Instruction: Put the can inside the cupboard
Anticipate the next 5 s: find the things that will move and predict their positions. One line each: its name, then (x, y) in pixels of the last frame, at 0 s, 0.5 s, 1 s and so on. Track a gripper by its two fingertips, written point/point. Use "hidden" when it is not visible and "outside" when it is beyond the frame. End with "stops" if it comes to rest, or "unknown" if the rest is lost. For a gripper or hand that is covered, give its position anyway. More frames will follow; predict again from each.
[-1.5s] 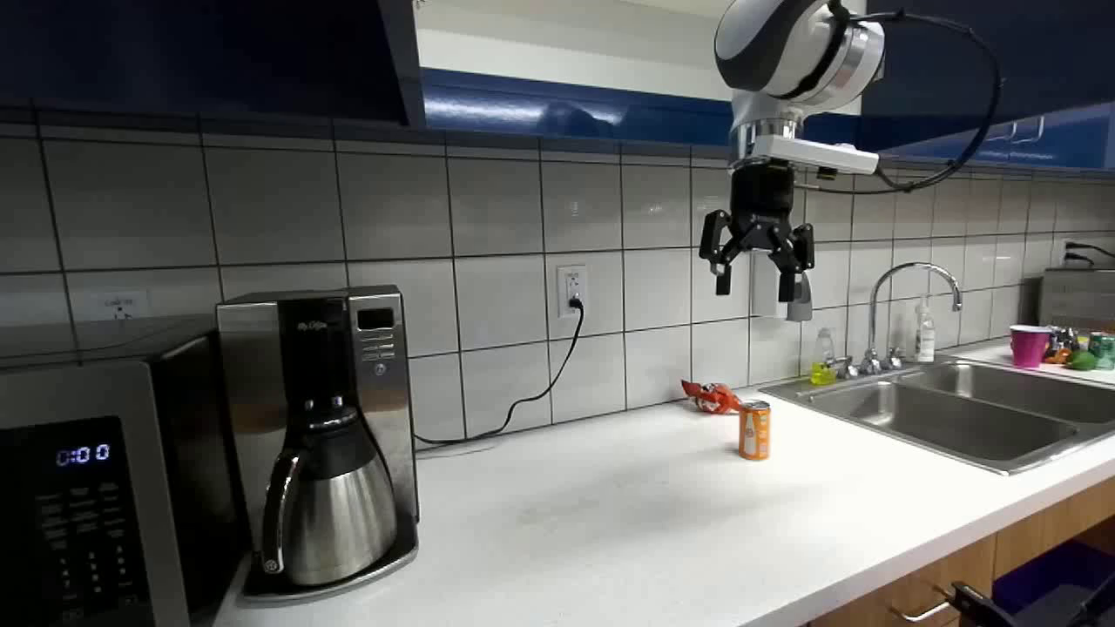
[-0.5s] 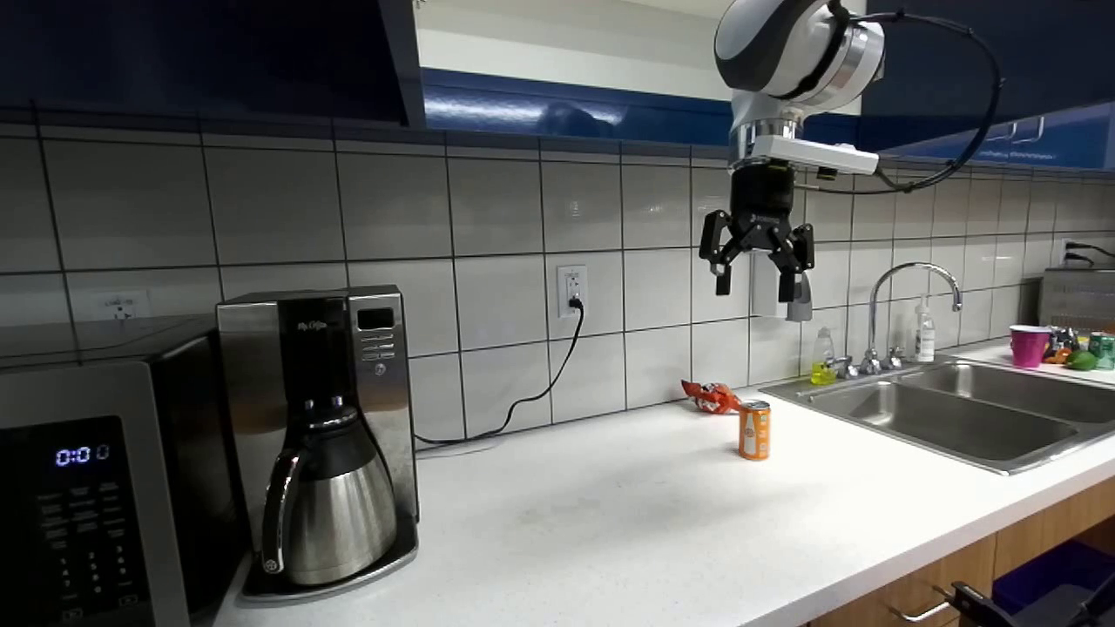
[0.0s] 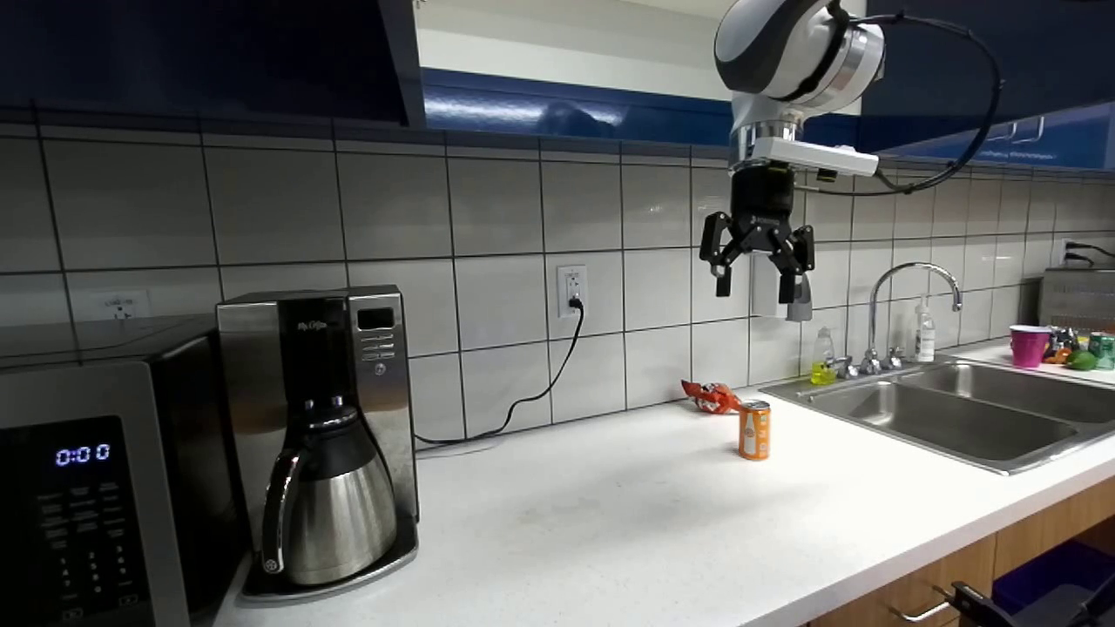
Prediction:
gripper: (783, 304)/(727, 298) (790, 332)/(734, 327) (786, 376)/(733, 375) (780, 414)/(730, 415) (775, 425)/(728, 429) (784, 427)/(737, 432) (797, 429)/(750, 433) (795, 436)/(749, 441) (788, 428)/(743, 432) (781, 427)/(737, 432) (777, 425)/(733, 431)

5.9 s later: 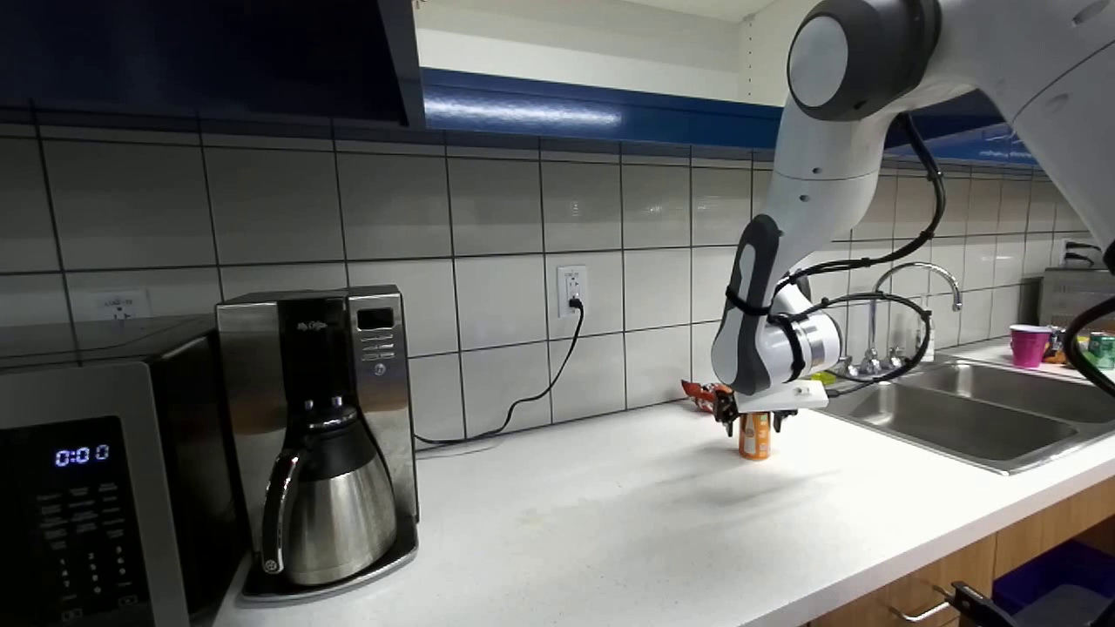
orange soda can: (754, 430) (752, 429) (744, 420) (732, 402) (727, 375) (722, 332) (718, 296) (713, 232) (707, 164) (685, 98) (667, 56)
gripper: (775, 428)/(731, 434) (768, 432)/(738, 435) (763, 428)/(734, 432) (747, 407)/(718, 410) (743, 380)/(713, 386) (740, 337)/(708, 342) (737, 303)/(702, 307) (741, 246)/(704, 249) (728, 171)/(690, 173) (704, 105)/(666, 104) (686, 67)/(650, 65)

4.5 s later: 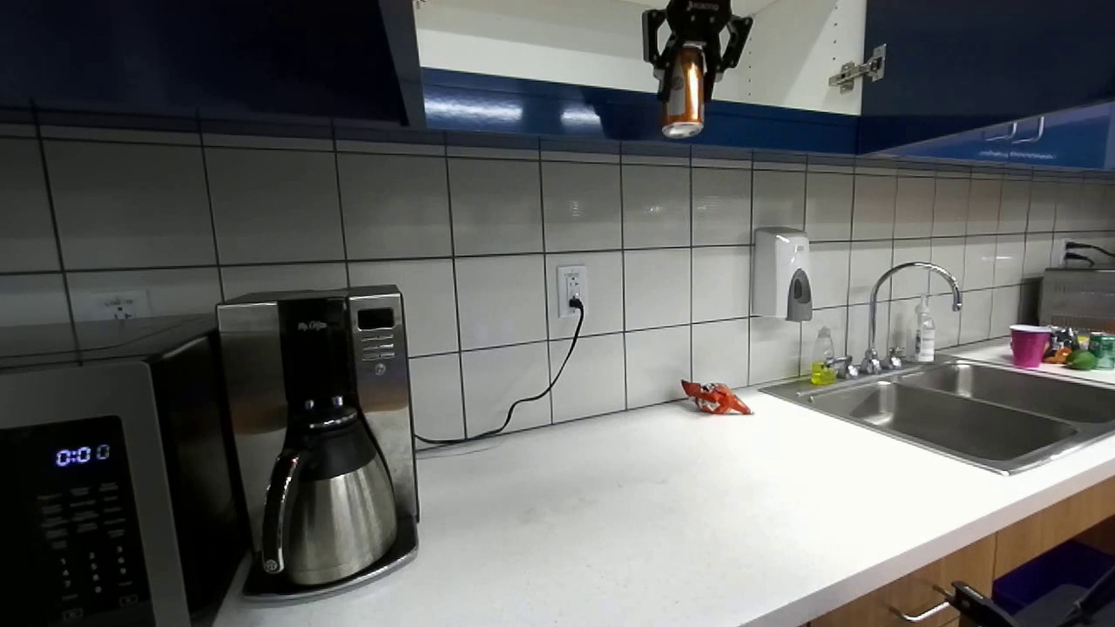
orange soda can: (683, 94) (666, 55) (655, 45) (648, 48) (646, 61) stops
gripper: (703, 101)/(665, 100) (686, 66)/(649, 63) (674, 53)/(638, 50) (666, 56)/(631, 54) (662, 74)/(629, 72) (678, 67)/(628, 66) (678, 67)/(627, 63) (688, 53)/(635, 49) (709, 25)/(653, 20) (730, 30)/(670, 26) (728, 92)/(667, 88)

